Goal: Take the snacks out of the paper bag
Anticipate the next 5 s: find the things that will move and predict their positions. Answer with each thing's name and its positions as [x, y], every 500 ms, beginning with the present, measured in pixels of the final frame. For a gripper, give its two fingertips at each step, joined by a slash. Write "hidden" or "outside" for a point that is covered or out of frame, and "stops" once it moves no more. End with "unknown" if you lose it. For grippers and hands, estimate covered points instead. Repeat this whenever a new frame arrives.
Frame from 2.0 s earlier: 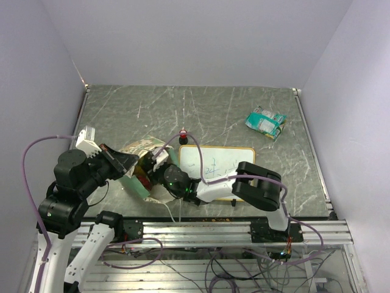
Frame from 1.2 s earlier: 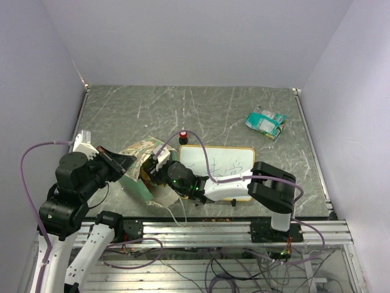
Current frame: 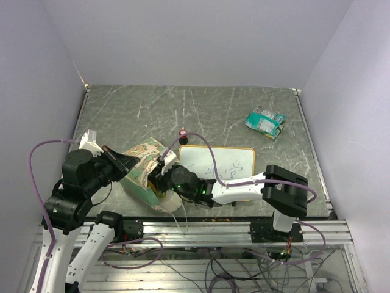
yellow and green snack packet: [151, 179] [150, 179] [154, 178] [166, 175] [200, 159] [248, 109] [258, 107] [263, 115] [265, 116] stops
robot's left gripper: [138, 159]/[138, 159] [138, 154]/[138, 154] [137, 153]/[137, 153] [134, 146]/[134, 146] [132, 142]/[132, 142] [132, 143]/[132, 143] [133, 139]/[133, 139] [134, 134]/[134, 134] [133, 134]/[133, 134] [134, 134]/[134, 134] [136, 140]/[136, 140]
robot's right gripper: [148, 177]/[151, 174] [149, 185]/[155, 179] [156, 182]/[156, 181] [170, 181]/[170, 181] [208, 162]/[208, 162] [252, 107]/[253, 107] [261, 105]/[261, 105] [267, 110]/[268, 111] [272, 118]/[272, 119] [273, 121]/[275, 124] [275, 127]/[284, 136]

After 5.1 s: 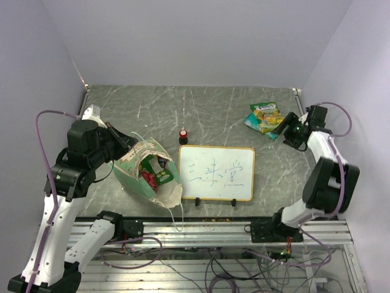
green patterned paper bag: [147, 173] [147, 172] [146, 171] [145, 171] [143, 176] [142, 178] [144, 179] [145, 178] stops
dark green snack packet: [155, 170] [156, 169] [154, 167] [152, 168] [149, 173] [147, 175] [146, 174] [147, 172] hidden [150, 173] [150, 175]
red snack packet: [149, 181] [149, 180] [148, 177] [146, 178] [144, 185] [144, 187] [143, 187] [143, 185] [145, 183] [146, 184] hidden
robot's left gripper: [137, 140]/[137, 140] [140, 143]/[140, 143] [136, 137]/[136, 137] [126, 139]/[126, 139] [125, 144]/[125, 144] [136, 148]/[136, 148] [139, 153]/[139, 153] [139, 157]/[139, 157] [139, 162]/[139, 162] [138, 159]/[138, 159] [135, 155]/[135, 155]
robot's right gripper: [273, 132]/[283, 141] [245, 133]/[256, 140] [190, 138]/[199, 137] [160, 172]/[166, 159] [160, 183]/[163, 172] [157, 201]/[159, 190] [149, 187]/[151, 183] [146, 177]/[155, 166] [147, 173]/[156, 165] [147, 172]/[147, 171] [152, 176]/[152, 175]

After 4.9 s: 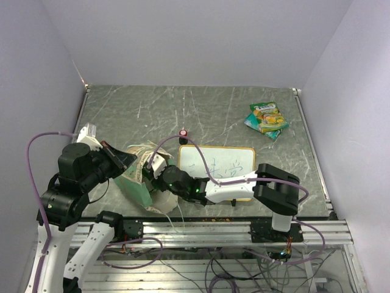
dark green snack packet: [149, 175] [152, 178] [157, 182] [177, 187] [206, 119] [254, 100] [268, 106] [267, 117] stops
robot's left gripper: [135, 156]/[135, 156] [133, 153]/[133, 153] [132, 154]/[132, 154] [129, 152]/[129, 152] [128, 152]/[128, 152] [127, 153]/[127, 153] [129, 153]/[129, 153] [130, 152]/[130, 152] [130, 150]/[130, 150] [134, 158]/[134, 158] [130, 164]/[130, 164]
robot's right gripper: [150, 175]/[151, 174] [155, 177]/[155, 176] [160, 176]/[161, 175] [186, 185]/[186, 184] [207, 132]/[208, 131] [260, 97]/[261, 97] [277, 104]/[278, 105] [275, 117]/[276, 118] [271, 114]/[285, 125] [260, 123]/[276, 133] [189, 137]/[204, 131]

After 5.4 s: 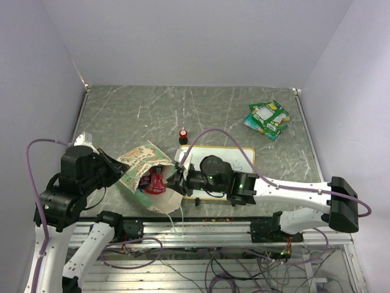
green patterned paper bag: [148, 176] [147, 177] [146, 177] [146, 177] [146, 176] [145, 177] [144, 177] [144, 175] [146, 171] [147, 167] [147, 167]
red snack packet: [155, 184] [155, 183] [155, 182] hidden hidden [155, 185] [154, 185] [154, 185] [154, 180] [154, 176] hidden
blue candy packet: [141, 188] hidden hidden [136, 190] hidden hidden hidden hidden hidden [140, 178] hidden
robot's left gripper: [128, 166]/[128, 166] [131, 163]/[131, 163] [131, 169]/[131, 169] [133, 168]/[133, 168] [133, 167]/[133, 167] [132, 160]/[132, 160] [134, 155]/[134, 155] [134, 157]/[134, 157] [134, 157]/[134, 157] [131, 159]/[131, 159] [131, 160]/[131, 160]
robot's right gripper: [165, 184]/[166, 180] [142, 194]/[143, 190] [139, 191]/[142, 185] [140, 183]/[146, 175] [133, 185]/[142, 168] [140, 193]/[142, 174] [137, 188]/[136, 169] [134, 184]/[134, 168] [136, 173]/[136, 171] [146, 159]/[146, 159] [145, 166]/[146, 163]

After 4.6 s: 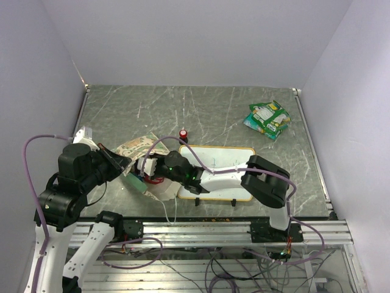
green patterned paper bag: [147, 167] [147, 167] [146, 167] [143, 166] [138, 166] [139, 170] [140, 173] [140, 172] [136, 170] [135, 168] [140, 170]
red snack packet: [154, 176] hidden hidden hidden hidden hidden [147, 184] [144, 183] [140, 181] [141, 179] [151, 183]
robot's left gripper: [130, 159]/[130, 159] [133, 159]/[133, 159] [137, 160]/[137, 160] [135, 162]/[135, 162] [130, 166]/[130, 166] [125, 173]/[125, 173] [129, 173]/[129, 173] [130, 169]/[130, 169] [127, 167]/[127, 167] [123, 166]/[123, 166] [123, 167]/[123, 167]
robot's right gripper: [146, 161]/[147, 160] [144, 167]/[146, 162] [140, 170]/[149, 160] [127, 167]/[136, 156] [133, 163]/[133, 163] [143, 169]/[143, 168] [129, 173]/[136, 161] [121, 175]/[131, 157] [121, 165]/[124, 160] [126, 163]/[126, 162] [133, 165]/[133, 164]

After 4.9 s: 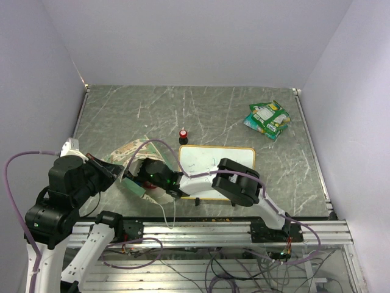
green patterned paper bag: [140, 170] [140, 171] [139, 171] [134, 172] [137, 173] [139, 174] [142, 178] [143, 179] stops
purple snack packet: hidden hidden hidden hidden hidden [146, 176] [158, 188] [168, 197] [191, 163] [232, 115] [266, 104]
red snack packet: [150, 182] [153, 186] [153, 187] [144, 185] [140, 183] [136, 181] [139, 183] stops
robot's left gripper: [122, 167]/[122, 167] [123, 167]/[123, 167] [124, 168]/[124, 168] [125, 169]/[125, 169] [126, 167]/[126, 167] [129, 160]/[129, 160] [130, 155]/[130, 155] [132, 153]/[132, 153] [129, 156]/[129, 156] stops
robot's right gripper: [133, 165]/[133, 164] [134, 165]/[134, 165] [137, 166]/[138, 166] [127, 161]/[127, 161] [140, 162]/[140, 162] [148, 167]/[148, 166] [159, 184]/[159, 184] [170, 194]/[170, 194] [198, 159]/[198, 158] [242, 100]/[242, 100] [279, 97]/[279, 97]

